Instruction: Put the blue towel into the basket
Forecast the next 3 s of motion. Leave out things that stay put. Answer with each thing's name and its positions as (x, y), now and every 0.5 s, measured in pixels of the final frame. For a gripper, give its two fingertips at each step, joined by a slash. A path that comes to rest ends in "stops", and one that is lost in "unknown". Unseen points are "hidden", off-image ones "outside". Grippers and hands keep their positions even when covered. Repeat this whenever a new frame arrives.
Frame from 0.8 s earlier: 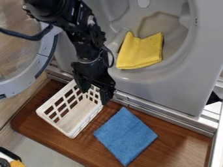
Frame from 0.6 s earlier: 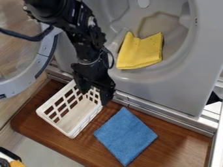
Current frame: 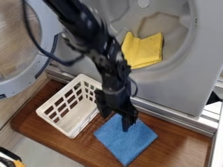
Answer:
blue towel: (125, 136) (126, 136) (132, 135) (134, 105) (104, 93) (84, 100) (78, 106)
black robot gripper: (105, 117)/(125, 131) (108, 128)/(127, 140) (121, 129)/(129, 134) (124, 97)/(128, 99) (94, 86)/(98, 88) (77, 86)/(86, 90) (74, 86)/(89, 92)

